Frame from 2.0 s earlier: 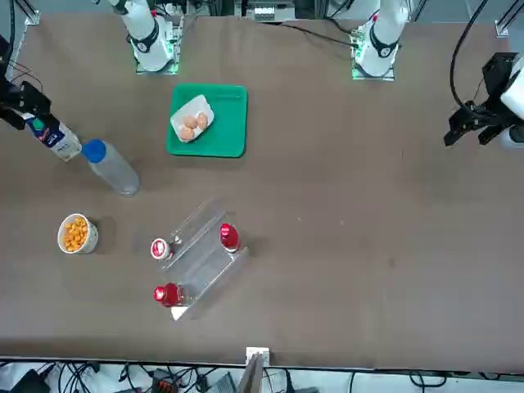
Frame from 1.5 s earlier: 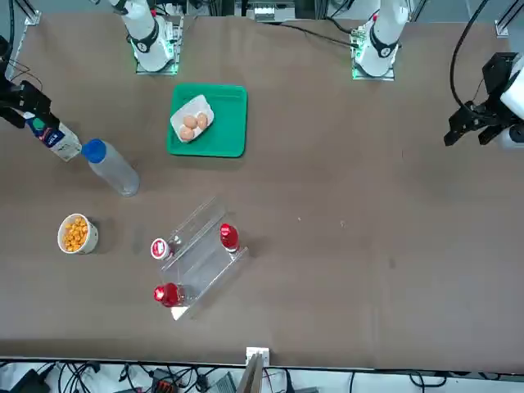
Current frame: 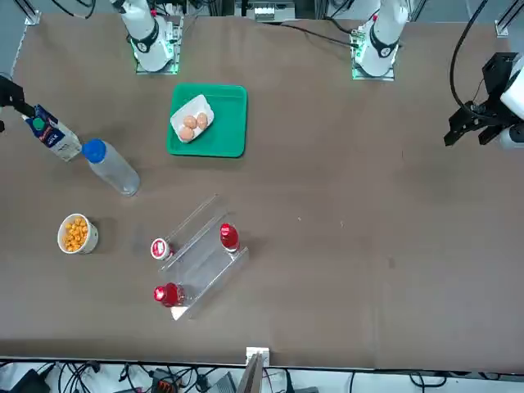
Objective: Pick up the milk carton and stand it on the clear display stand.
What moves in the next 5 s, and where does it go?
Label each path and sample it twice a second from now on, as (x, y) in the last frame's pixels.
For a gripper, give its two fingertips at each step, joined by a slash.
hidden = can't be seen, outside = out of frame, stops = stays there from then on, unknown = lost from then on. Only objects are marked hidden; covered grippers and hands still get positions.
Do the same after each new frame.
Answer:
left gripper: (34, 115)/(2, 131) (34, 118)/(8, 138) (35, 116)/(14, 139) (36, 115)/(19, 140) (39, 113)/(23, 137) (42, 113)/(25, 134) (47, 116)/(29, 135) (56, 121)/(36, 137) (56, 122)/(38, 138) stops

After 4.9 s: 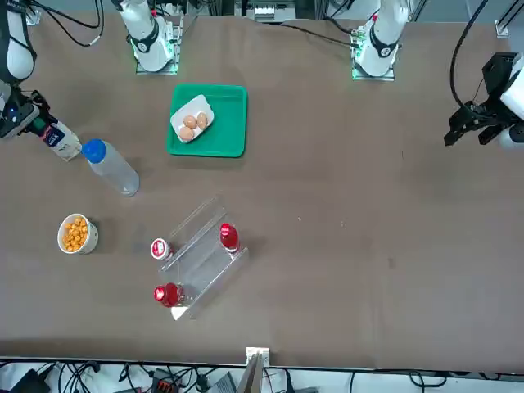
milk carton: (56, 136) (49, 137) (45, 150) (41, 164) (51, 179) (101, 200) (133, 212) (164, 218) (172, 226) (181, 234) (186, 239)
left gripper: (56, 122)/(42, 134) (48, 121)/(33, 134) (43, 132)/(26, 146) (37, 143)/(18, 157) (47, 156)/(27, 172) (102, 179)/(84, 195) (132, 193)/(115, 209) (161, 202)/(147, 218) (170, 210)/(156, 225) (180, 217)/(166, 232) (186, 222)/(173, 236)

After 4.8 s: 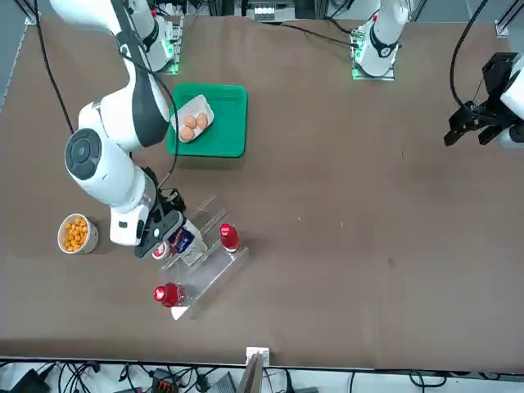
left gripper: (184, 221)/(171, 235) (188, 223)/(174, 237) (191, 226)/(178, 240) (195, 226)/(178, 243) (195, 228)/(173, 247) (185, 231)/(159, 251) (157, 221)/(128, 240) (119, 201)/(87, 214) (82, 182)/(45, 187) (61, 160)/(25, 163) (50, 142)/(15, 143)

